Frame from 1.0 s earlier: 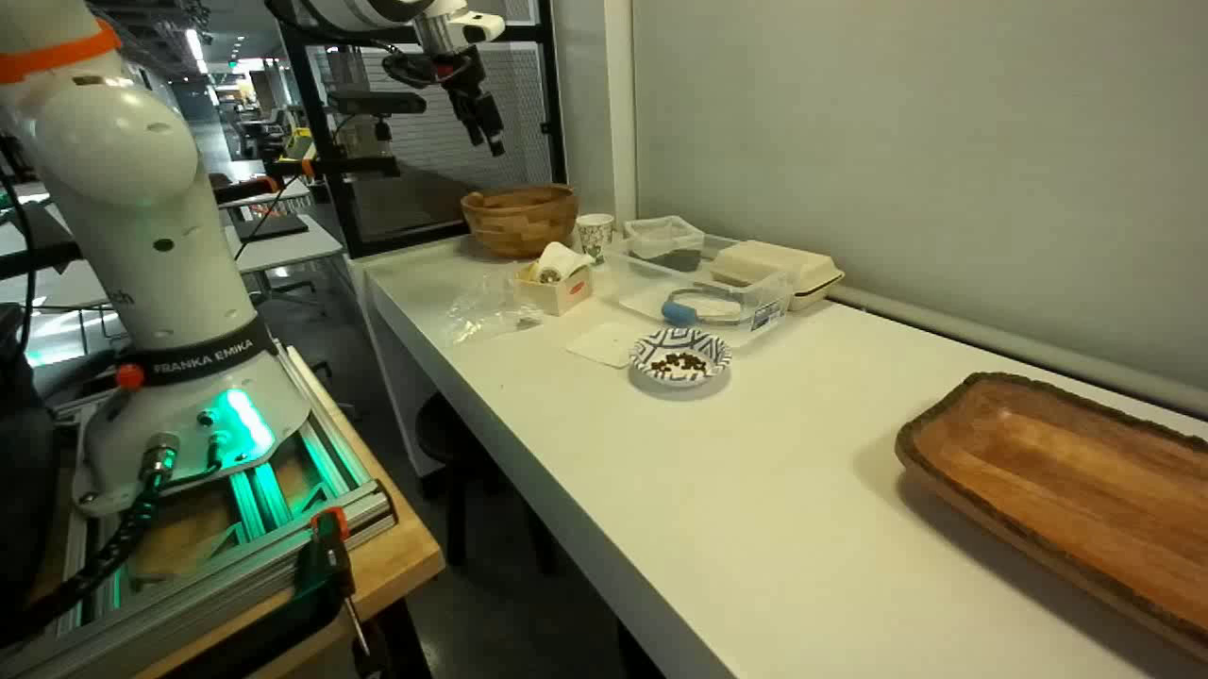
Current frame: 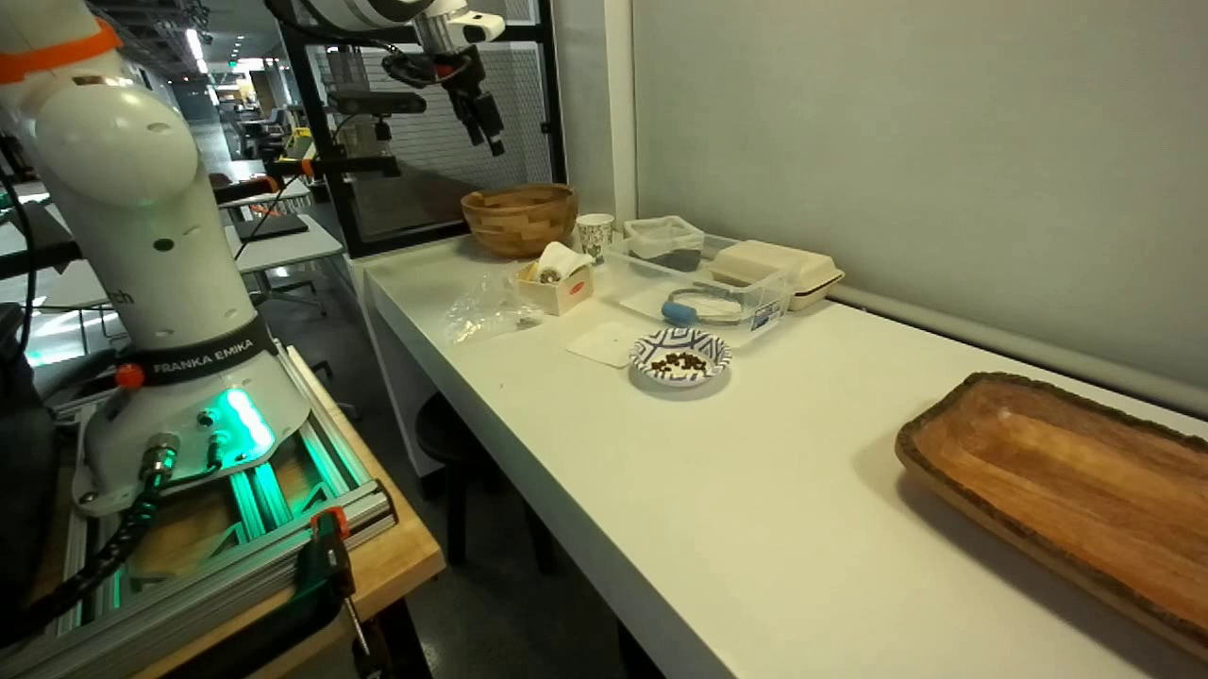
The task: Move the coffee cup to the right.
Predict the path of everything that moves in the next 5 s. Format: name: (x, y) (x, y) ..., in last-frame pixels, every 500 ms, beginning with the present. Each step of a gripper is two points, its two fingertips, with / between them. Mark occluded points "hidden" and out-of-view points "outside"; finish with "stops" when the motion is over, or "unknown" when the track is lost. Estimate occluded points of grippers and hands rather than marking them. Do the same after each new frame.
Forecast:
patterned paper coffee cup: (595, 238) (595, 238) (595, 238) (595, 238) (595, 238) (595, 238) (595, 238) (598, 239) (600, 218) (606, 194) (633, 193)
gripper: (500, 153)/(480, 144) (500, 153)/(480, 144) (524, 164)/(506, 153) (559, 190)/(540, 178) (589, 208)/(569, 195) (605, 219)/(586, 205) (608, 232)/(594, 222) (608, 232)/(605, 230) (609, 212)/(608, 212) (603, 165)/(603, 164) (618, 135)/(619, 134)

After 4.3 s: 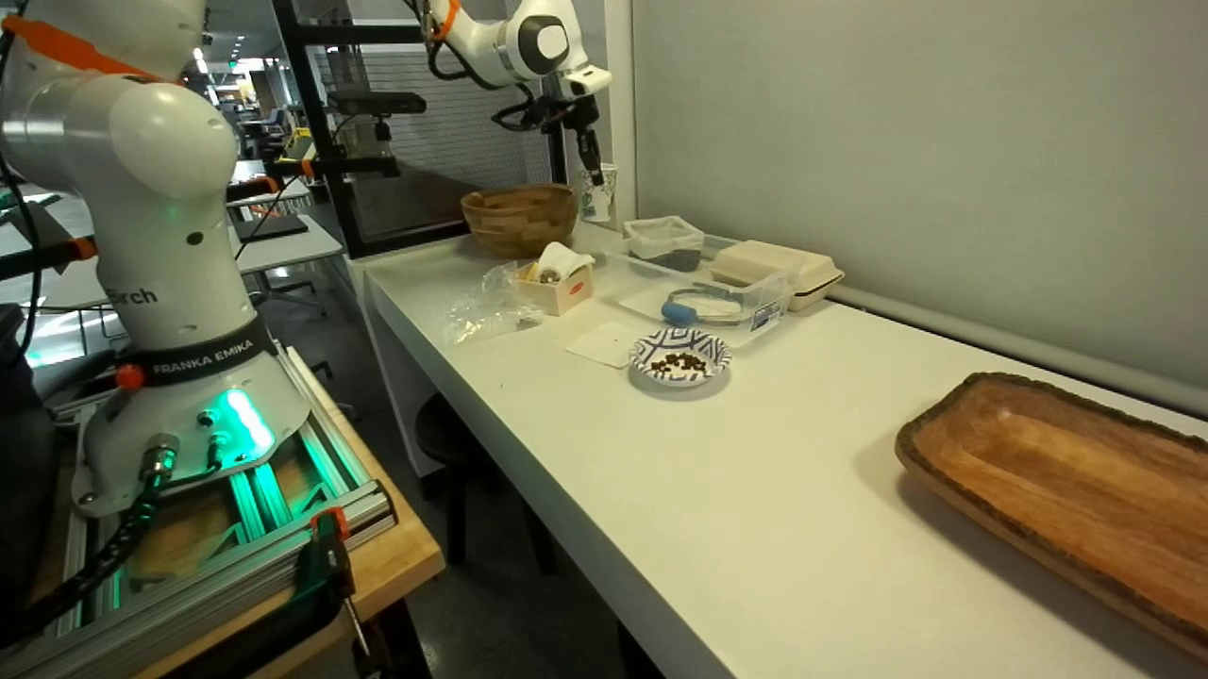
patterned paper coffee cup: (597, 194) (624, 194) (651, 193) (676, 194) (677, 213) (712, 246) (749, 296) (759, 341) (761, 364) stops
gripper: (601, 182)/(601, 181) (610, 140)/(611, 139) (634, 139)/(636, 138) (649, 177)/(652, 176) (648, 182)/(651, 180) (682, 234)/(685, 233) (742, 286)/(744, 284) (742, 339)/(744, 337) (746, 356)/(751, 351) (747, 313)/(772, 289) (665, 163)/(683, 153)

